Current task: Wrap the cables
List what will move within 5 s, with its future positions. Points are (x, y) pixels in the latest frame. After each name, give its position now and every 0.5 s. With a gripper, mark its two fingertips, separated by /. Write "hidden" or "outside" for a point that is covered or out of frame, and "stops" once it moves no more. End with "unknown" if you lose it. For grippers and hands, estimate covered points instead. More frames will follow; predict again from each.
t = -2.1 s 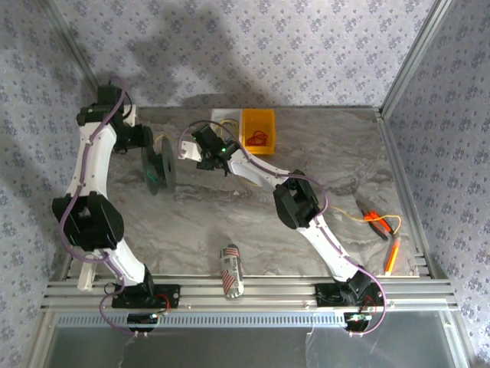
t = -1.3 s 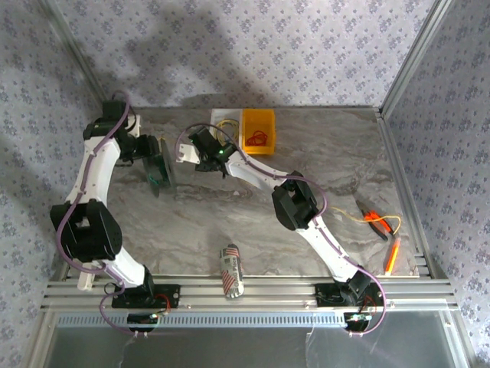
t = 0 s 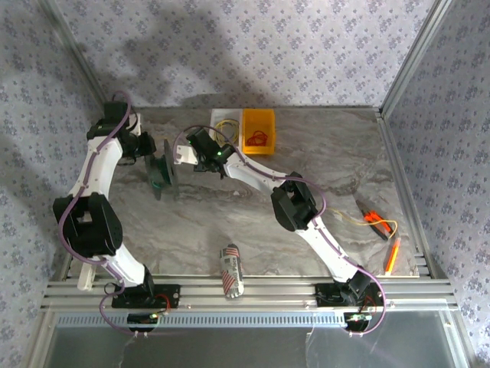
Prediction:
dark gray spool: (162, 169) (162, 169) (163, 166) (162, 152) (164, 135) (163, 138) (163, 142) (160, 127) (157, 111) (168, 119) (176, 143)
long yellow cable: (280, 193) (279, 194) (273, 190) (266, 177) (266, 165) (264, 148) (261, 133) (254, 139) (246, 144) (246, 152) (248, 165)
robot's left gripper: (146, 150)/(152, 148) (148, 148)/(150, 148) (148, 150)/(149, 149) (144, 129)/(145, 128) (146, 109)/(147, 109) (141, 109)/(143, 109) (148, 131)/(150, 131) (134, 102)/(135, 101) (123, 91)/(124, 91) (141, 99)/(142, 99) (162, 124)/(164, 124)
robot's right gripper: (197, 156)/(197, 155) (197, 153)/(197, 152) (196, 160)/(200, 135) (224, 134)/(237, 107) (241, 156)/(256, 137) (253, 136)/(253, 135) (262, 85)/(263, 84) (255, 122)/(256, 122) (256, 132)/(256, 132) (253, 141)/(253, 140) (261, 159)/(261, 159)

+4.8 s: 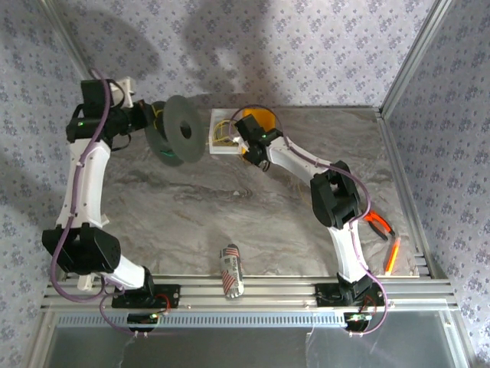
dark gray spool: (175, 131) (179, 162) (181, 175) (179, 184) (173, 188) (167, 192) (167, 191) (168, 189) (169, 189) (170, 181) (170, 161)
long yellow cable: (247, 157) (251, 176) (251, 179) (251, 180) (250, 179) (249, 179) (249, 178) (249, 178) (248, 177) (246, 173) (243, 166)
robot's left gripper: (152, 113)/(153, 113) (166, 140)/(167, 140) (170, 161)/(171, 161) (169, 154)/(171, 154) (169, 151)/(174, 151) (165, 154)/(178, 155) (155, 169)/(169, 170) (145, 171)/(160, 171) (153, 183)/(162, 183) (159, 184)/(161, 184) (160, 183)/(161, 182)
robot's right gripper: (259, 150)/(259, 150) (256, 172)/(256, 172) (254, 171)/(254, 170) stops

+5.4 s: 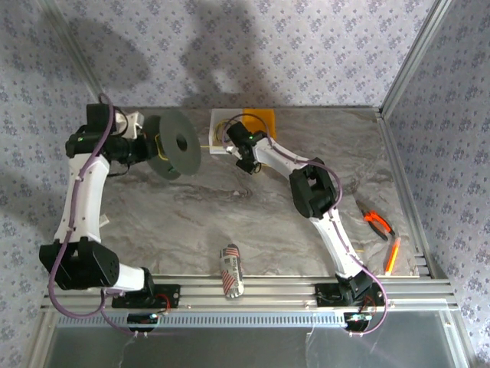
dark gray spool: (171, 145) (168, 115) (173, 113) (183, 129) (196, 142) (203, 147) (203, 145) (194, 145) (198, 109) (182, 89) (192, 95)
long yellow cable: (241, 159) (236, 158) (234, 160) (238, 154) (242, 140) (245, 134) (250, 129) (251, 118) (236, 117) (225, 124) (224, 130)
robot's left gripper: (155, 151)/(157, 150) (151, 125)/(152, 124) (162, 117)/(163, 117) (173, 132)/(175, 132) (183, 142)/(185, 142) (190, 148)/(191, 149) (183, 146)/(184, 146) (176, 147)/(177, 147) (177, 118)/(178, 118) (168, 92)/(169, 92) (172, 96)/(173, 96)
robot's right gripper: (253, 163)/(254, 162) (244, 163)/(245, 162) (237, 158)/(237, 157) (225, 132)/(225, 131) (225, 111)/(226, 110) (234, 113)/(234, 112) (250, 115)/(254, 109) (285, 119)/(286, 118) (279, 124)/(280, 124) (261, 148)/(262, 148) (239, 149)/(239, 149)

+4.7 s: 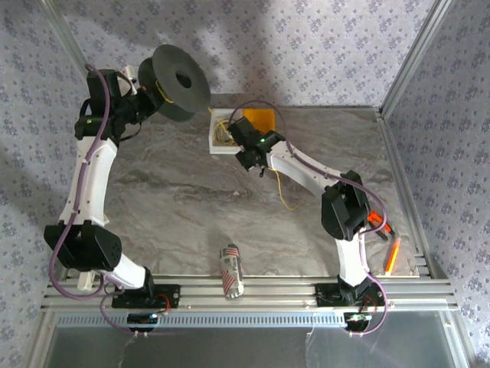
dark gray spool: (175, 83) (204, 103) (210, 115) (201, 164) (211, 162) (218, 159) (214, 159) (209, 159) (207, 153) (212, 126) (204, 104)
long yellow cable: (221, 127) (225, 132) (236, 126) (230, 157) (241, 155) (249, 153) (243, 149) (238, 146) (233, 141) (232, 131) (221, 122)
robot's left gripper: (160, 96)/(161, 95) (188, 109)/(189, 108) (193, 110)/(195, 110) (190, 160)/(191, 161) (203, 156)/(204, 157) (203, 158)/(204, 159) (198, 168)/(199, 169) (195, 161)/(196, 162) (188, 155)/(189, 156) (192, 132)/(194, 133) (190, 110)/(191, 110)
robot's right gripper: (254, 154)/(254, 154) (239, 141)/(239, 141) (242, 109)/(243, 109) (239, 142)/(239, 142) (249, 130)/(249, 130) (248, 146)/(248, 145) (264, 145)/(271, 140) (267, 144)/(275, 139) (272, 143)/(274, 142) (263, 147)/(264, 147) (264, 141)/(265, 141)

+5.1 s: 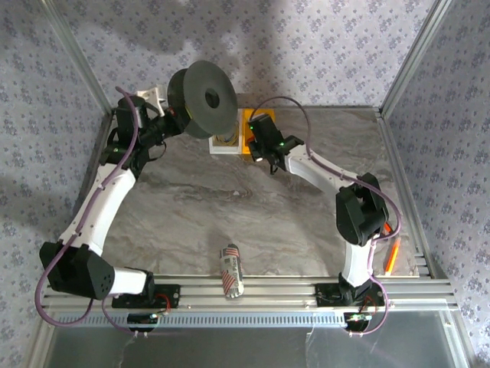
dark gray spool: (202, 100) (188, 101) (196, 109) (204, 118) (210, 126) (214, 136) (216, 144) (220, 147) (227, 148) (234, 155) (232, 155)
long yellow cable: (218, 120) (202, 123) (208, 126) (213, 129) (218, 134) (223, 142) (227, 143) (231, 144) (237, 144) (244, 150) (244, 152)
robot's left gripper: (186, 110)/(187, 110) (175, 114)/(176, 114) (179, 113)/(180, 113) (190, 117)/(191, 117) (200, 127)/(202, 127) (202, 139)/(204, 140) (207, 142)/(208, 143) (210, 142)/(211, 142) (214, 142)/(215, 143) (221, 149)/(222, 150) (223, 149)/(224, 151)
robot's right gripper: (262, 143)/(262, 143) (242, 156)/(242, 155) (223, 154)/(223, 153) (217, 138)/(217, 137) (221, 142)/(221, 142) (226, 150)/(226, 149) (237, 140)/(243, 137) (243, 142)/(249, 137) (252, 142)/(253, 142) (261, 145)/(262, 145) (264, 150)/(264, 149)

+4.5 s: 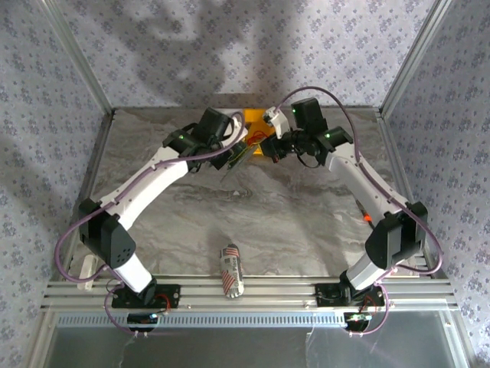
dark gray spool: (234, 155) (232, 155) (228, 157) (228, 148) (231, 136) (233, 130) (231, 130) (226, 128) (228, 138) (238, 157) (242, 154)
long yellow cable: (244, 150) (244, 152) (242, 155) (237, 152) (234, 146) (233, 143) (232, 142) (228, 140) (231, 140) (243, 142) (238, 140)
robot's left gripper: (222, 149)/(223, 150) (223, 149)/(224, 151) (222, 149)/(223, 150) (220, 159)/(220, 160) (214, 124)/(216, 125) (218, 128)/(219, 129) (217, 127)/(218, 128) (211, 126)/(213, 127) (215, 139)/(216, 139) (222, 153)/(223, 154) (223, 149)/(224, 150)
robot's right gripper: (261, 145)/(262, 145) (264, 150)/(264, 149) (263, 152)/(265, 151) (264, 133)/(272, 129) (258, 172)/(276, 164) (246, 177)/(260, 172) (246, 179)/(253, 176) (246, 177)/(247, 177) (240, 132)/(240, 132) (278, 108)/(278, 108) (273, 127)/(273, 127)

